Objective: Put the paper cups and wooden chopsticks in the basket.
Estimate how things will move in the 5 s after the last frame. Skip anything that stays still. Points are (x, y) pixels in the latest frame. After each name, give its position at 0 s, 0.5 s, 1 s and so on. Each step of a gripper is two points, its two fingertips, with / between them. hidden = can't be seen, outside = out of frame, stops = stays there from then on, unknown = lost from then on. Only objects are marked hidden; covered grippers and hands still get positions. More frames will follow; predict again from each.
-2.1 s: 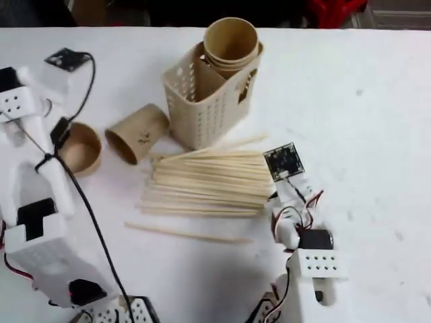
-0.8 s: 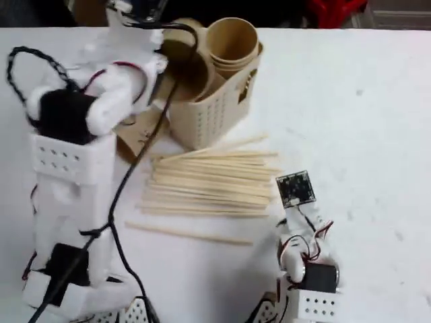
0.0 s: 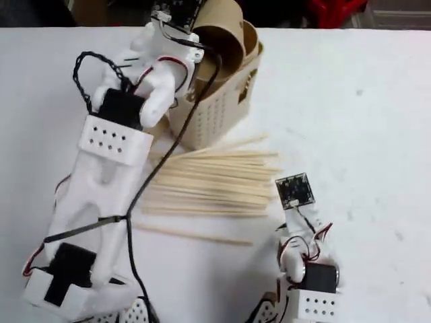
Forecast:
brown paper cup: (215, 39) (216, 44) (217, 49) (218, 51) (219, 48) (219, 40) (229, 38) (238, 49) (234, 44) stops
left gripper: (189, 40)/(198, 44) (191, 45)/(200, 49) (193, 49)/(201, 53) (194, 51)/(203, 55) (195, 47)/(204, 51) (196, 37)/(205, 41) (205, 34)/(215, 39) (212, 38)/(221, 43) (207, 28)/(218, 33) (172, 29)/(185, 34) (116, 37)/(134, 43)

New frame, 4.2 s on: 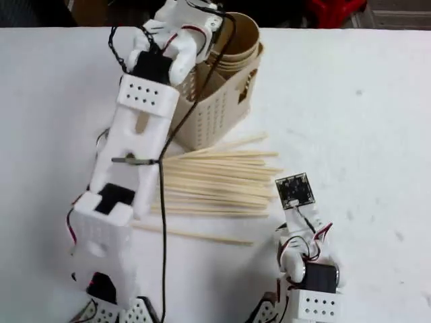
brown paper cup with logo: (137, 133) (137, 133) (137, 133) (137, 133) (137, 133) (137, 133) (137, 130) (126, 126) (110, 106) (131, 80) (177, 62)
left gripper: (205, 24)/(216, 30) (149, 32)/(165, 38) (93, 40)/(113, 46) (37, 48)/(62, 54) (71, 113)/(92, 131) (102, 129)/(119, 148) (113, 123)/(123, 135) (105, 120)/(111, 128) (78, 105)/(85, 113) (92, 79)/(100, 88) (143, 58)/(151, 66)

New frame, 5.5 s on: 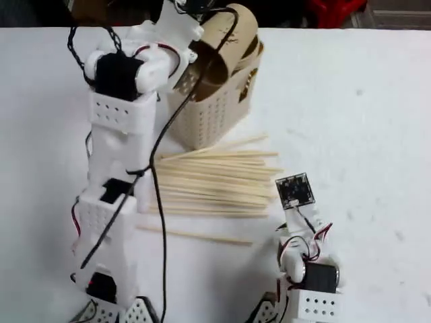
brown paper cup with logo: (223, 45) (238, 34) (239, 34) (232, 41) stops
wooden chopstick: (189, 234) (189, 234) (189, 234) (189, 234) (189, 234) (189, 234) (189, 234) (185, 234) (185, 234) (185, 234) (197, 219)
left gripper: (194, 37)/(202, 44) (204, 33)/(212, 39) (206, 31)/(217, 38) (194, 32)/(211, 40) (148, 32)/(174, 39) (114, 78)/(143, 85) (89, 154)/(116, 162) (76, 178)/(101, 187) (74, 180)/(98, 190) stops
right gripper: (285, 223)/(295, 221) (285, 223)/(295, 221) (285, 223)/(295, 221) (285, 223)/(295, 221) (285, 223)/(295, 221) (283, 223)/(293, 220) (279, 223)/(290, 220) (270, 216)/(286, 207) (216, 231)/(226, 211) (199, 241)/(204, 220) (206, 227)/(210, 214)

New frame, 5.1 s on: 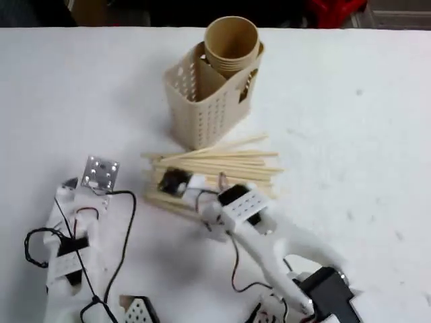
wooden chopstick: (201, 215) (226, 207) (302, 186) (317, 192) (317, 192) (317, 189) (320, 171) (269, 94) (208, 41) (191, 39) (193, 58)
right gripper: (207, 223)/(211, 213) (237, 216)/(242, 209) (300, 191)/(308, 187) (312, 199)/(322, 194) (304, 186)/(323, 178) (305, 174)/(314, 170) (314, 160)/(322, 158) (265, 93)/(274, 92) (200, 28)/(210, 27) (185, 32)/(196, 30) (204, 89)/(222, 82)

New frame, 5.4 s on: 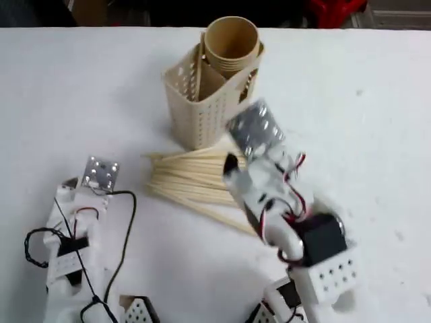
wooden chopstick: (205, 211) (205, 211) (205, 211) (205, 211) (205, 209) (205, 205) (206, 203) (206, 205) (204, 199) (199, 186) (190, 153)
right gripper: (231, 154)/(258, 143) (231, 204)/(250, 189) (231, 203)/(251, 188) (228, 206)/(244, 190) (208, 211)/(220, 193) (198, 210)/(205, 195) (201, 205)/(207, 193) (201, 209)/(209, 192) (201, 204)/(208, 193) (201, 194)/(207, 187) (194, 164)/(202, 157)

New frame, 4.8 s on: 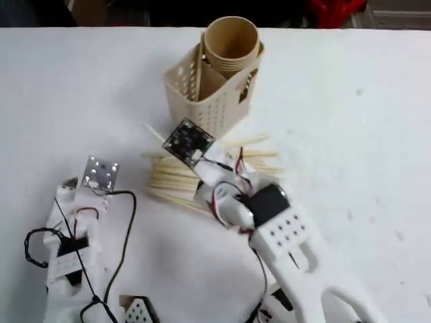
wooden chopstick: (195, 172) (183, 125) (167, 69) (191, 42) hidden (189, 96) stops
wooden chopstick: (205, 211) (205, 211) (205, 211) (205, 211) (205, 211) (205, 211) (205, 211) (205, 208) (204, 192) (204, 162) (193, 77)
right gripper: (201, 184)/(207, 177) (185, 133)/(193, 128) (160, 64)/(168, 59) (180, 27)/(190, 24) (186, 52)/(206, 43) (191, 142)/(208, 127) (189, 213)/(199, 194) (192, 213)/(200, 199) (194, 191)/(200, 183) (191, 151)/(199, 145) (186, 73)/(196, 69)

